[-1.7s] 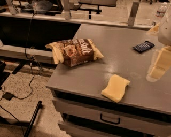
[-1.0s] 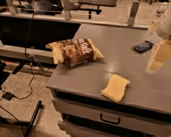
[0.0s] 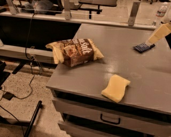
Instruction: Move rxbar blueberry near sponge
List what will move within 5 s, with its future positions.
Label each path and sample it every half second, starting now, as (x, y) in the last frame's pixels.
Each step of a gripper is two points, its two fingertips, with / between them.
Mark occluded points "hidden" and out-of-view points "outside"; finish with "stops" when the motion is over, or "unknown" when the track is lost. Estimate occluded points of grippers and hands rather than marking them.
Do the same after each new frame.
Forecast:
dark blue RXBAR blueberry bar: (144, 47) (144, 47) (144, 47) (144, 47) (144, 47) (144, 47) (144, 46) (144, 46) (144, 46) (145, 44) (147, 42)
robot gripper with yellow fingers: (147, 44)/(151, 40) (149, 42)/(152, 39) (150, 39)/(153, 38) (146, 43)/(150, 40) (142, 46)/(147, 42) (138, 48)/(144, 44) (137, 49)/(144, 44) (137, 49)/(143, 44) (138, 49)/(144, 43) (139, 47)/(145, 42) (142, 44)/(147, 39)

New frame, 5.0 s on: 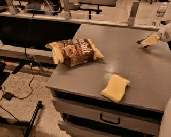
dark blue RXBAR blueberry bar: (147, 42) (148, 44) (149, 46) (148, 51) (144, 59) (144, 62) (142, 70) (139, 77) (138, 78) (133, 78) (127, 79)
robot gripper with yellow fingers: (142, 44)/(147, 39) (143, 46)/(149, 40) (145, 49)/(150, 40) (144, 54)/(150, 44) (139, 62)/(145, 51) (138, 66)/(143, 55) (137, 74)/(140, 60) (135, 83)/(137, 66) (134, 83)/(135, 65) (128, 84)/(130, 66) (122, 85)/(124, 66)

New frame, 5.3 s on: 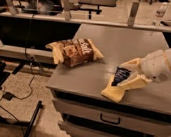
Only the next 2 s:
dark blue RXBAR blueberry bar: (123, 79) (120, 80) (118, 81) (118, 82) (117, 82)
robot gripper with yellow fingers: (118, 85)/(120, 67) (117, 87)/(118, 68) (120, 88)/(120, 65) (125, 88)/(125, 60) (131, 88)/(130, 54)

